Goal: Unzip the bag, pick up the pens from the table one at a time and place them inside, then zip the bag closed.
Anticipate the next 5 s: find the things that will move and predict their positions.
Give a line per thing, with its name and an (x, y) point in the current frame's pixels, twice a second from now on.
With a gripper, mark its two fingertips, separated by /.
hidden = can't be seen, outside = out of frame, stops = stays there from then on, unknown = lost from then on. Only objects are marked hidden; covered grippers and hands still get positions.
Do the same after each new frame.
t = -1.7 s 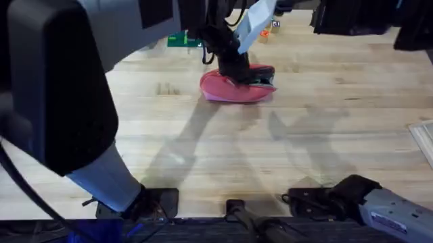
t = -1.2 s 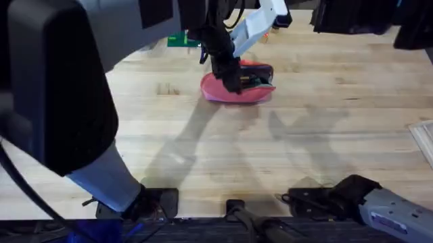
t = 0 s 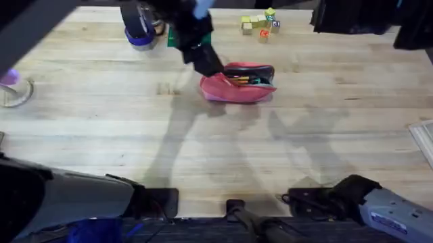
robot's left gripper: (214, 31)/(223, 64) (180, 42)/(188, 73) (163, 56)/(167, 87) (172, 68)/(173, 100) stops
robot's right gripper: (319, 15)/(372, 13) (319, 15)/(372, 13) (319, 15)/(372, 13) (313, 19)/(367, 15) (255, 55)/(299, 44) (231, 60)/(271, 49) (220, 67)/(259, 55) (206, 84)/(238, 72) (200, 83)/(231, 72) (197, 82)/(228, 71) (201, 81)/(223, 74)

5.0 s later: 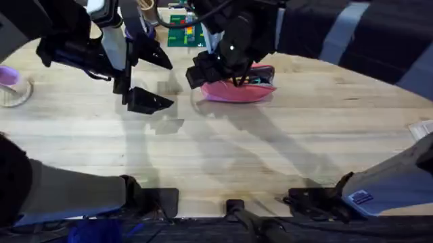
robot's left gripper: (172, 68)/(173, 100) (172, 68)/(173, 100) (172, 68)/(173, 100) (172, 68)/(173, 100) (172, 68)/(173, 100) (172, 67)/(173, 99) (183, 60)/(184, 92) (200, 60)/(200, 88) (219, 61)/(219, 88) (219, 75)/(219, 83) (218, 79)/(218, 79)
robot's right gripper: (201, 81)/(223, 74) (206, 82)/(218, 78) (211, 80)/(212, 80) (212, 79)/(212, 79) (213, 68)/(213, 68) (215, 66)/(215, 66) (216, 66)/(216, 66) (215, 66)/(216, 66) (215, 65)/(215, 65) (214, 63)/(214, 63) (221, 65)/(221, 65)

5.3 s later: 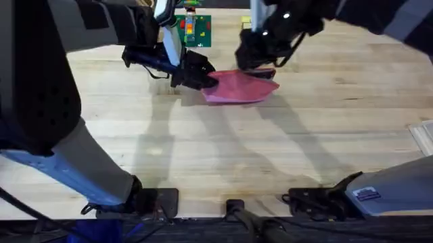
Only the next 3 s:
robot's left gripper: (218, 79)/(218, 79) (221, 80)/(221, 80) (221, 82)/(221, 82) (221, 82)/(220, 82) (218, 82)/(218, 82) (218, 75)/(218, 89) (218, 68)/(218, 94)
robot's right gripper: (246, 65)/(246, 65) (288, 61)/(288, 61) (288, 80)/(288, 80) (283, 83)/(287, 84) (285, 64)/(313, 72) (285, 57)/(316, 58) (287, 59)/(319, 59)

